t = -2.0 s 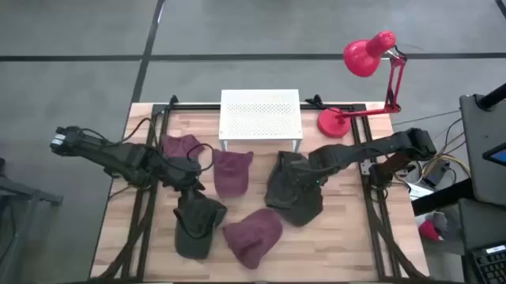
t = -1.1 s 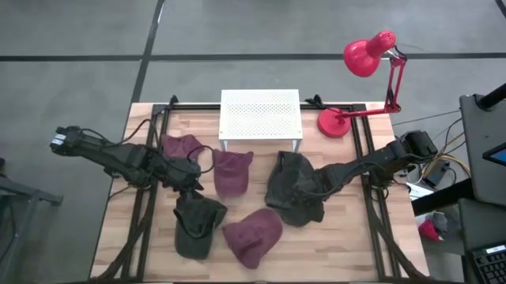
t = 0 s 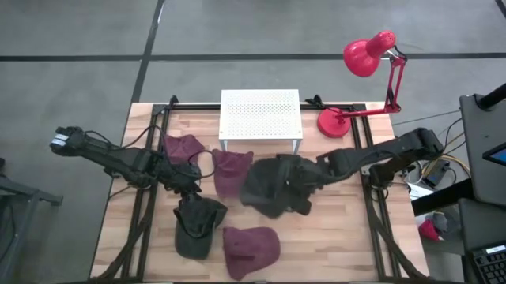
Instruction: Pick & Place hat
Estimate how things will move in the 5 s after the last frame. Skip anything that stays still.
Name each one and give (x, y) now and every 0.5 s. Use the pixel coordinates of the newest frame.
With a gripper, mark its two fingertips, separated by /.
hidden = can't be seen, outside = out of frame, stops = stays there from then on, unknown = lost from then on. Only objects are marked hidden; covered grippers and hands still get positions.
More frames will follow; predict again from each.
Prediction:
black baseball cap: (269, 187) (259, 133) (278, 102) (279, 105) (277, 110) (279, 110) stops
robot's left gripper: (201, 192)/(202, 199) (203, 192)/(204, 199) (204, 191)/(205, 198) (205, 191)/(206, 198) (205, 191)/(207, 198) (205, 191)/(206, 198) (205, 191)/(206, 198) (205, 191)/(206, 199) (213, 183)/(214, 191) (226, 167)/(228, 174) (225, 169)/(227, 176)
robot's right gripper: (290, 192)/(290, 192) (278, 149)/(278, 149) (288, 120)/(288, 120) (289, 122)/(289, 122) (287, 122)/(290, 121) (287, 121)/(292, 120) (297, 121)/(302, 119) (314, 123)/(319, 121) (315, 173)/(319, 172) (307, 197)/(311, 197) (301, 200)/(307, 201)

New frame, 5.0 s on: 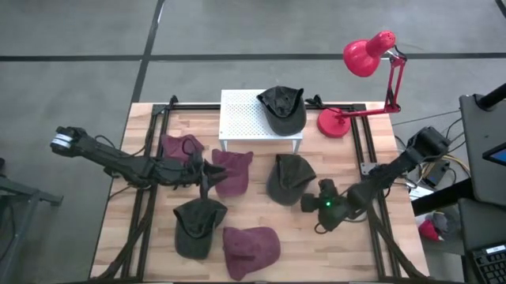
black baseball cap: (290, 179) (290, 179) (281, 179) (279, 178) (281, 168) (282, 148) (281, 126) (277, 113) (278, 101) stops
robot's right gripper: (301, 200)/(307, 201) (288, 196)/(295, 197) (286, 200)/(287, 200) (289, 201)/(289, 201) (295, 189)/(295, 189) (296, 166)/(296, 166) (293, 146)/(293, 146) (294, 127)/(294, 127) (294, 117)/(295, 117) stops

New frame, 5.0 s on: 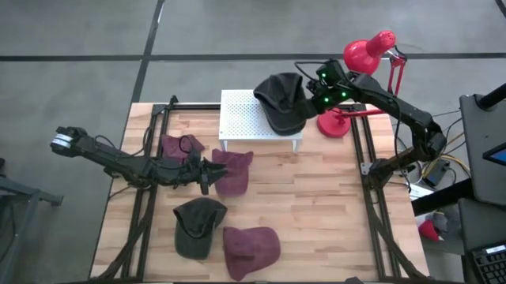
black baseball cap: (198, 227) (198, 227) (198, 227) (198, 227) (198, 227) (198, 227) (198, 227) (198, 227) (198, 227) (201, 227) (209, 227)
robot's left gripper: (225, 166)/(228, 171) (225, 166)/(228, 171) (225, 166)/(228, 171) (225, 166)/(228, 172) (225, 171)/(227, 178) (218, 190)/(219, 198) (212, 200)/(212, 209) (187, 220)/(190, 229) (178, 231)/(184, 237) (168, 231)/(175, 236) (176, 238)/(183, 243)
robot's right gripper: (298, 116)/(298, 116) (297, 114)/(297, 114) (296, 116)/(299, 115) (299, 114)/(302, 113) (311, 118)/(314, 116) (319, 141)/(322, 139) (300, 166)/(301, 165) (289, 189)/(290, 187) (283, 197)/(284, 194) stops

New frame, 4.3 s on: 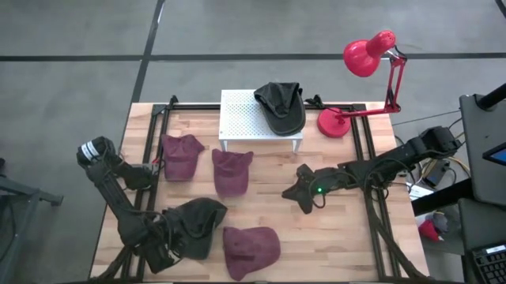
black baseball cap: (198, 227) (206, 227) (214, 227) (222, 226) (225, 203) (234, 156) (248, 143) (252, 137) (253, 134) (252, 136) (251, 138)
maroon baseball cap: (250, 252) (253, 253) (256, 255) (259, 257) stops
robot's left gripper: (171, 232)/(178, 238) (170, 231)/(177, 236) (188, 239)/(193, 243) (201, 233)/(201, 234) (206, 213)/(207, 214) (225, 176)/(225, 176) (237, 162)/(237, 162) (243, 155)/(244, 156) (245, 154)/(245, 154) (248, 159)/(248, 159) (247, 160)/(247, 160)
robot's right gripper: (282, 196)/(282, 194) (282, 197)/(282, 195) (282, 197)/(282, 195) (282, 197)/(282, 195) (278, 195)/(278, 193) (276, 189)/(276, 187) (273, 177)/(274, 174) (262, 183)/(263, 176) (254, 179)/(256, 174) (258, 173)/(260, 170) (258, 174)/(260, 172)

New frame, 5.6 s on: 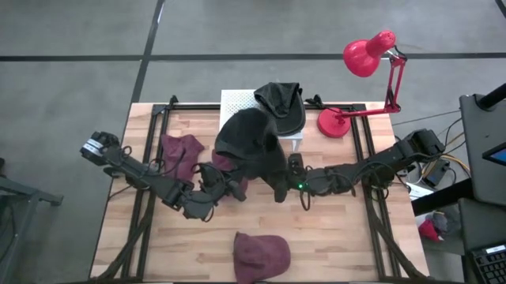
black baseball cap: (249, 144) (248, 146) (255, 132) (262, 118) (269, 105) (277, 93) (276, 95) (281, 95) (282, 99) (283, 105) (284, 106)
robot's left gripper: (246, 166)/(247, 166) (247, 169)/(247, 169) (246, 163)/(247, 164) (241, 142)/(244, 146) (223, 149)/(225, 154) (214, 164)/(216, 170) (211, 165)/(213, 170) stops
robot's right gripper: (258, 172)/(262, 168) (257, 171)/(259, 169) (261, 165)/(261, 165) (265, 149)/(265, 149) (273, 127)/(273, 127) (278, 111)/(278, 111) (276, 115)/(276, 115) (283, 114)/(283, 114) (284, 116)/(286, 117) (282, 130)/(286, 131) (288, 144)/(291, 144)

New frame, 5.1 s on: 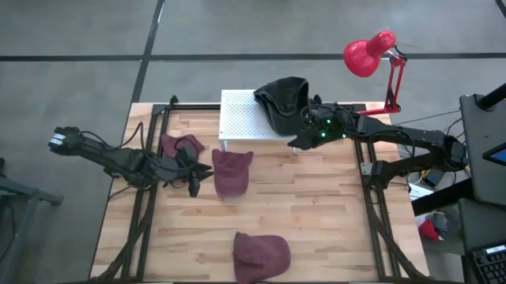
robot's left gripper: (211, 168)/(213, 173) (208, 178)/(209, 183) (218, 187)/(219, 193) (228, 188)/(229, 194) (236, 201)/(237, 206) (231, 199)/(231, 204) (233, 198)/(233, 203) (232, 196)/(233, 200) (234, 188)/(235, 192) (235, 189)/(236, 194) (235, 191)/(236, 196)
robot's right gripper: (288, 146)/(290, 146) (286, 160)/(289, 157) (285, 168)/(287, 165) (290, 177)/(291, 175) (290, 181)/(291, 178) (293, 187)/(294, 184) (294, 188)/(294, 185) (294, 189)/(295, 186) (294, 188)/(294, 186) (294, 190)/(295, 188) (295, 193)/(295, 191)

